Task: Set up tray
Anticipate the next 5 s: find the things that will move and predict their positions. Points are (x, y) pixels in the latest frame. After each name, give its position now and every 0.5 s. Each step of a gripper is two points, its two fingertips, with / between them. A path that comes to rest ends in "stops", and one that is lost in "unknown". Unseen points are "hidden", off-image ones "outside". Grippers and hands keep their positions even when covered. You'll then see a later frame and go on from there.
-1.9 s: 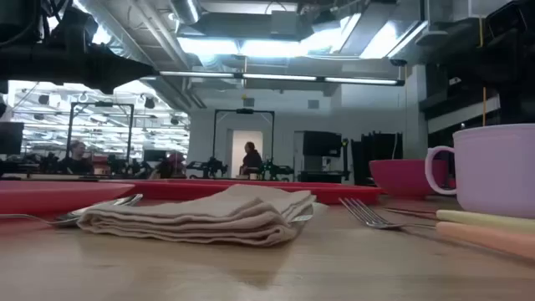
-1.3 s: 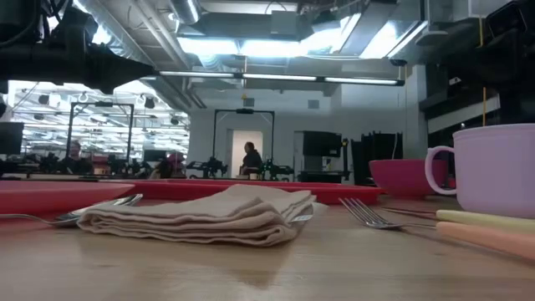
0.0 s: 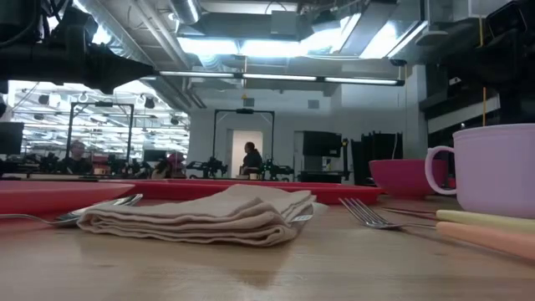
robot's left gripper: (152, 71)/(152, 71) (152, 71)/(152, 71) (152, 71)/(152, 71) (152, 71)/(152, 71) (152, 71)/(152, 71) (152, 71)/(152, 71) (152, 71)/(152, 71) (154, 77)/(154, 77) (173, 78)/(173, 78) stops
robot's right gripper: (445, 59)/(444, 59) (445, 59)/(444, 59) (445, 59)/(444, 59) (445, 59)/(444, 59) (444, 59)/(443, 60) (425, 72)/(425, 72) (425, 69)/(424, 70) (413, 62)/(413, 63) (395, 54)/(395, 55) (394, 54)/(394, 54) (393, 58)/(393, 58)

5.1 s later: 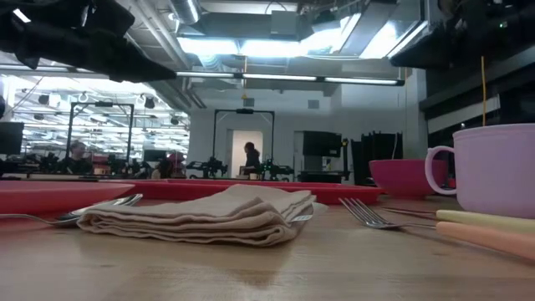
robot's left gripper: (174, 75)/(174, 75) (171, 70)/(171, 70) (172, 58)/(172, 58) (174, 51)/(173, 51) (173, 51)/(173, 51) (176, 46)/(176, 46) stops
robot's right gripper: (392, 61)/(392, 62) (389, 77)/(389, 77) (414, 87)/(414, 87) (453, 57)/(453, 57) (498, 34)/(498, 34) (511, 34)/(511, 35) (522, 55)/(522, 57) outside outside outside outside

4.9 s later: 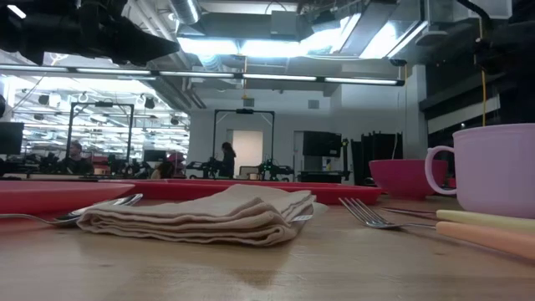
pink mug: (499, 171) (499, 170) (498, 169) (491, 127) (443, 104) (399, 115) (360, 105) (329, 100) (299, 95) (295, 95) (294, 94)
robot's left gripper: (176, 47)/(176, 47) (176, 47)/(176, 47) (176, 47)/(176, 47) (177, 47)/(176, 47) (177, 48)/(177, 47) (192, 58)/(191, 54) (228, 65)/(227, 60) (253, 68)/(254, 62) (261, 75)/(261, 71) (259, 77)/(261, 75) (258, 81)/(260, 79)
robot's right gripper: (533, 141)/outside (533, 146)/outside (526, 145)/(527, 146) (508, 108)/(509, 109) (449, 94)/(450, 94) (404, 103)/(404, 103) (359, 94)/(359, 94) (328, 85)/(328, 86) (307, 82)/(307, 82) (303, 81)/(303, 82) (303, 82)/(303, 83)

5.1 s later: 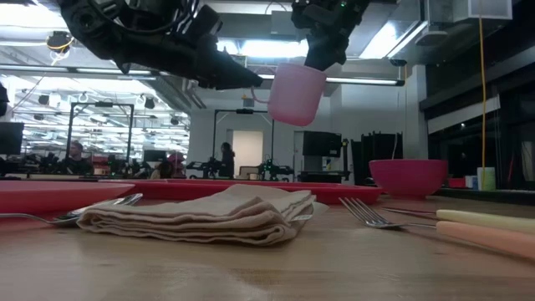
pink mug: (293, 94) (293, 94) (293, 95) (286, 89) (274, 78) (261, 69) (246, 69) (236, 79) (219, 98) (206, 117) (205, 134)
robot's left gripper: (258, 81)/(260, 80) (259, 79)/(260, 79) (259, 80)/(259, 80) (259, 81)/(259, 80) (251, 63)/(252, 63) (226, 57)/(225, 56) (209, 60)/(208, 58) (205, 73)/(204, 72) (186, 90)/(186, 89) (177, 111)/(176, 110) (179, 125)/(178, 125)
robot's right gripper: (303, 82)/(303, 83) (303, 82)/(303, 83) (302, 82)/(303, 82) (304, 80)/(306, 83) (307, 51)/(308, 55) (325, 68)/(325, 68) (332, 79)/(332, 79) (339, 95)/(339, 95) (339, 93)/(339, 93) (337, 88)/(336, 88) (336, 88)/(336, 89)

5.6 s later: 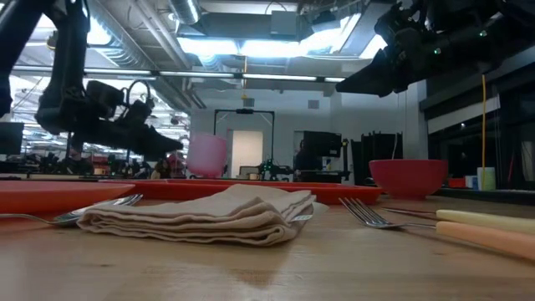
pink mug: (204, 155) (201, 163) (199, 166) stops
robot's left gripper: (182, 146)/(182, 146) (180, 152)/(180, 151) (177, 158)/(177, 158) (178, 160)/(179, 159) (178, 160)/(179, 159) (178, 157)/(179, 156) (183, 139)/(184, 139) (193, 104)/(193, 103) (188, 91)/(188, 90) (192, 81)/(191, 80) (183, 82)/(183, 82)
robot's right gripper: (336, 87)/(336, 88) (336, 88)/(336, 88) (336, 88)/(336, 88) (336, 88)/(336, 88) (336, 88)/(336, 88) (336, 88)/(336, 88) (336, 88)/(336, 88) (336, 88)/(336, 88) (336, 87)/(336, 87) (334, 79)/(334, 79) (335, 77)/(335, 77)

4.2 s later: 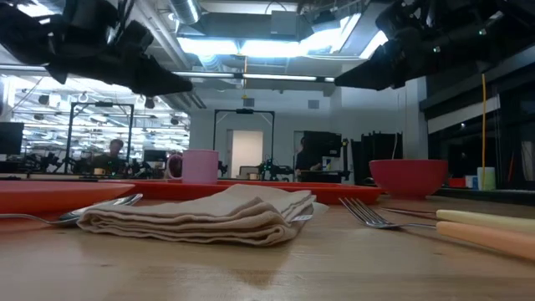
robot's left gripper: (190, 86)/(190, 84) (189, 79)/(189, 78) (179, 81)/(179, 80) (170, 76)/(170, 76) (137, 63)/(137, 63) (46, 45)/(46, 45) outside outside outside outside outside

